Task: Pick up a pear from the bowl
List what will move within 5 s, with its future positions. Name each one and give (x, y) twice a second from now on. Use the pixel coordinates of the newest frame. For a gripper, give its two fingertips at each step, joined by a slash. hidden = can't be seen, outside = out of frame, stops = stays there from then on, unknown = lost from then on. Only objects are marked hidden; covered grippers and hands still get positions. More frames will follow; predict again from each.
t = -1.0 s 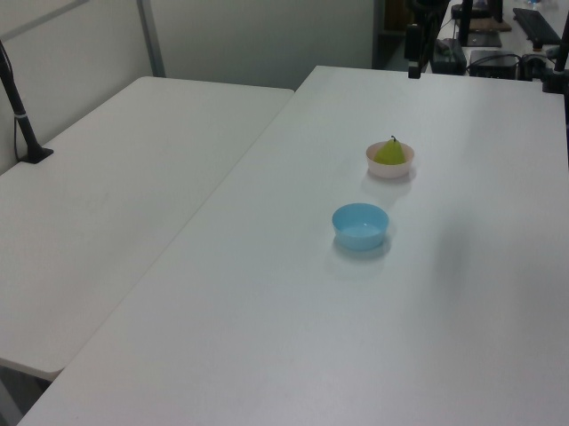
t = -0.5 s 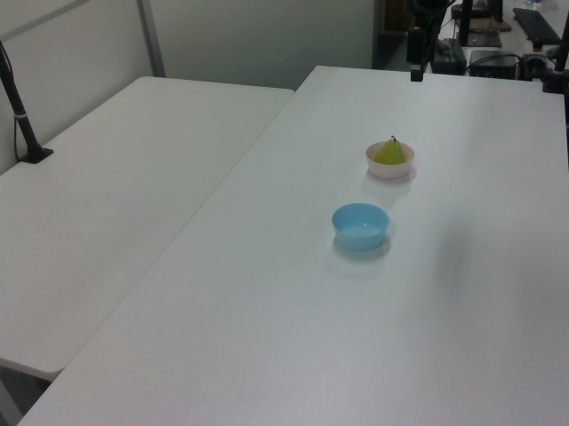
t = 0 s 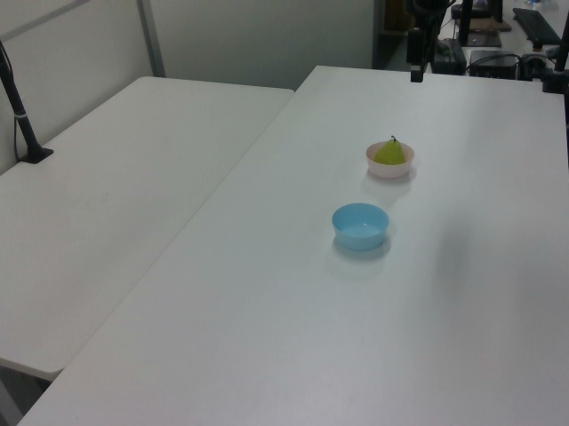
green pear: (390, 154) (390, 154) (390, 154) (390, 154) (390, 154) (390, 154) (391, 154) (391, 152) (390, 130) (398, 108) (402, 112)
gripper: (428, 62)/(417, 81) (426, 65)/(414, 83) (411, 71)/(405, 88) (401, 89)/(393, 106) (397, 117)/(389, 133) (396, 139)/(390, 155) (397, 144)/(392, 159) (395, 147)/(391, 159) (394, 125)/(389, 137) (404, 99)/(400, 111) (407, 105)/(402, 116)

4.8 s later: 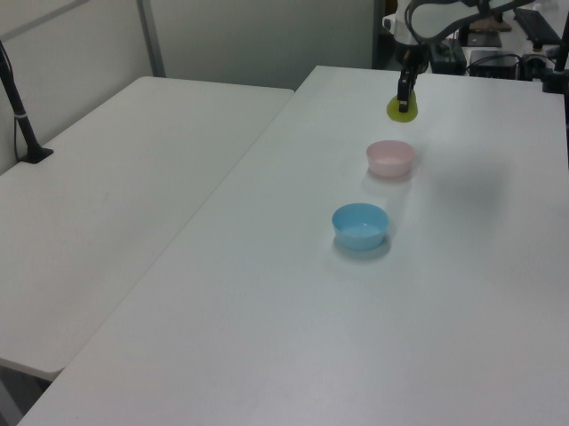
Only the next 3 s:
green pear: (402, 107) (402, 123) stops
gripper: (408, 100)/(404, 111) (408, 114)/(403, 126) (405, 102)/(397, 120) (396, 80)/(385, 99) (411, 59)/(394, 78) (417, 65)/(399, 83) (419, 66)/(401, 84)

